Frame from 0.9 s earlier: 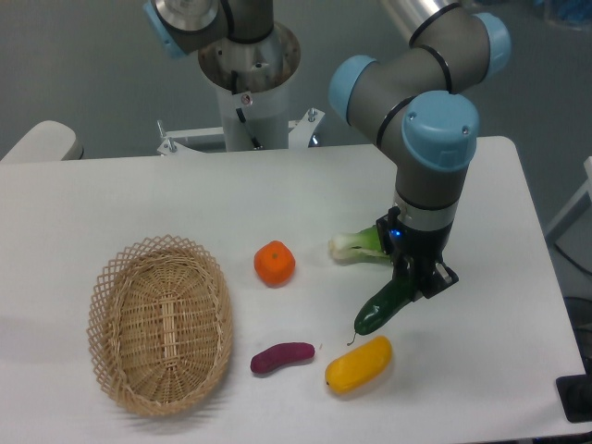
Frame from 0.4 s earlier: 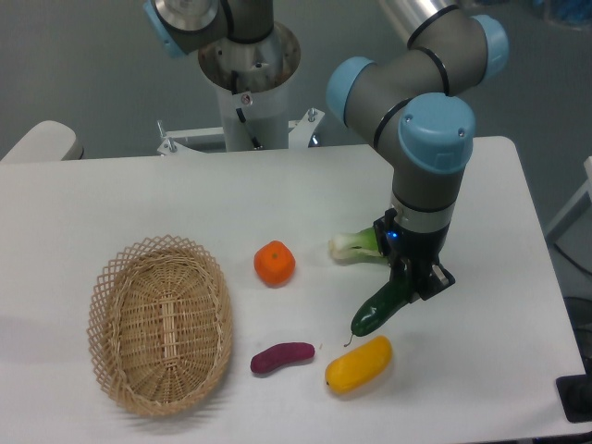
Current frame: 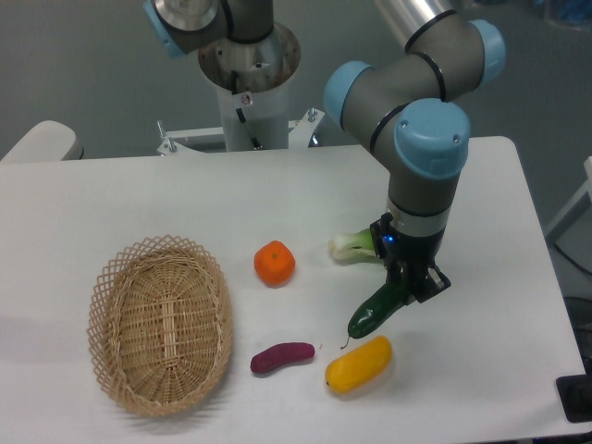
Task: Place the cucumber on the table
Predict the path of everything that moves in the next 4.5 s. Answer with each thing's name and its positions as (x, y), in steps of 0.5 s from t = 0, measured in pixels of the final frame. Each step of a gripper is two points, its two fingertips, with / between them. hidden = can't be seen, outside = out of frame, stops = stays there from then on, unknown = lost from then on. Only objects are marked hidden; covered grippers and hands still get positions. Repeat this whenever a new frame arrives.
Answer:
dark green cucumber: (387, 303) (381, 313) (411, 318) (415, 302) (410, 293) stops
gripper: (407, 297)/(397, 286) (398, 305)/(388, 294) (434, 314)/(425, 303) (439, 299)/(435, 287) (421, 296)/(417, 284) (427, 309)/(413, 269) (434, 320)/(408, 277) (409, 346)/(372, 305) (391, 346)/(354, 305) (340, 346)/(303, 307)

